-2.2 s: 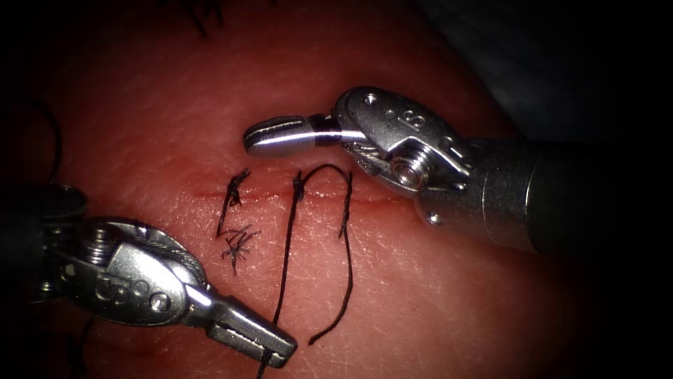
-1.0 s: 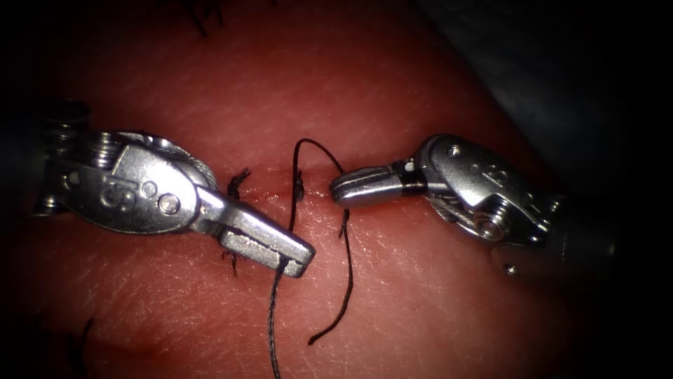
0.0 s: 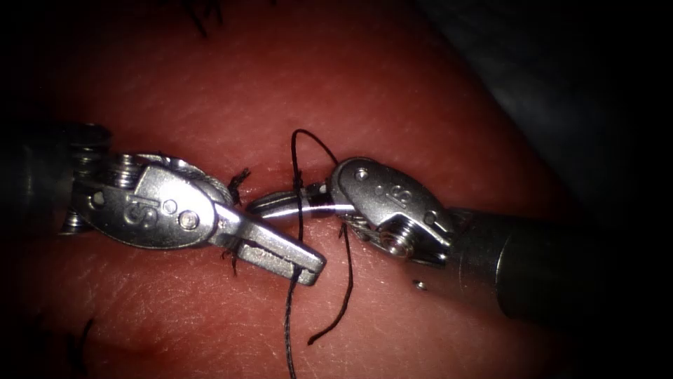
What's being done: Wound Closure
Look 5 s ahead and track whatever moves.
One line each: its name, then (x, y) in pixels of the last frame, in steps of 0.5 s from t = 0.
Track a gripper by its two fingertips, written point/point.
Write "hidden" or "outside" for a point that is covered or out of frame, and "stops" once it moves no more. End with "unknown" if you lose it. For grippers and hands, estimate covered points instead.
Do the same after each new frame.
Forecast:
black suture thread: (316, 243) (319, 243) (318, 243) (316, 247) (321, 254) (327, 257) (330, 259) (334, 263) (336, 265) (337, 264) (339, 258)
left gripper: (324, 262)/(313, 282) (327, 263)/(320, 281) (315, 246)/(309, 263) (297, 225)/(293, 240) (295, 204)/(292, 219) (303, 206)/(299, 222) (310, 208)/(306, 224) (312, 213)/(307, 229) (309, 219)/(306, 235) stops
right gripper: (246, 207)/(250, 216) (228, 177)/(230, 189) (235, 156)/(237, 170) (264, 167)/(268, 181) (313, 190)/(319, 202) (326, 227)/(334, 239) (320, 258)/(334, 273) (299, 270)/(339, 310) (291, 271)/(348, 323) (298, 265)/(359, 311) (311, 246)/(375, 287)

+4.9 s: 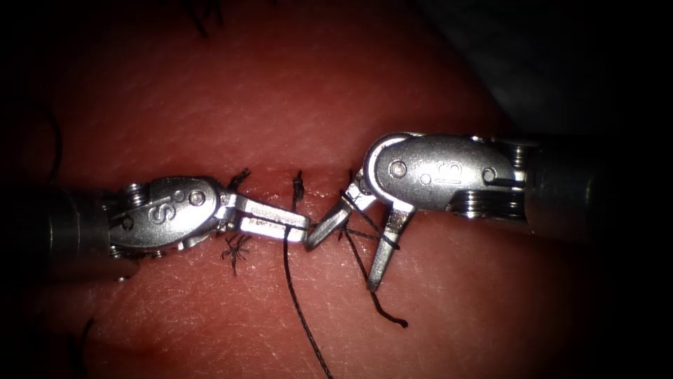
black suture thread: (338, 258) (353, 259) (369, 261) (373, 265) (371, 269) (367, 270) (364, 269) (359, 265) (350, 254) (343, 246) (342, 247)
left gripper: (309, 222)/(305, 238) (327, 220)/(323, 236) (347, 217)/(344, 232) (353, 217)/(349, 233) (349, 220)/(345, 235) (346, 224)/(341, 239) (343, 228)/(339, 243) (340, 239)/(335, 254) (336, 268)/(330, 284) (332, 292)/(327, 307) outside
right gripper: (308, 247)/(372, 288) (329, 255)/(395, 293) (354, 268)/(419, 302) (361, 287)/(424, 317) (364, 308)/(409, 329) (375, 323)/(387, 329) (371, 320)/(383, 326) (366, 300)/(377, 306) (360, 241)/(372, 248) (356, 189)/(367, 197) (360, 167)/(369, 174)

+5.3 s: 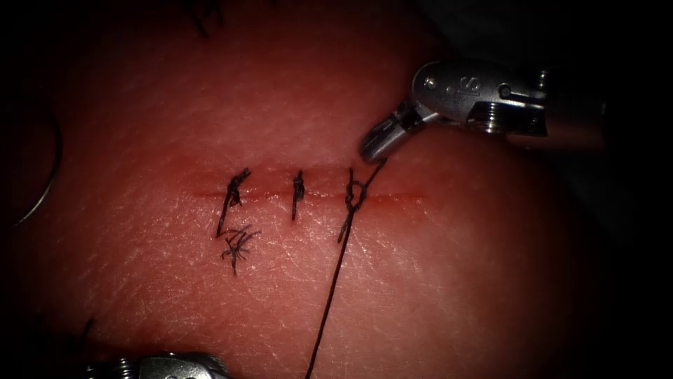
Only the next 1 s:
right gripper: (362, 154)/(370, 160) (350, 143)/(358, 152) (339, 133)/(346, 143)

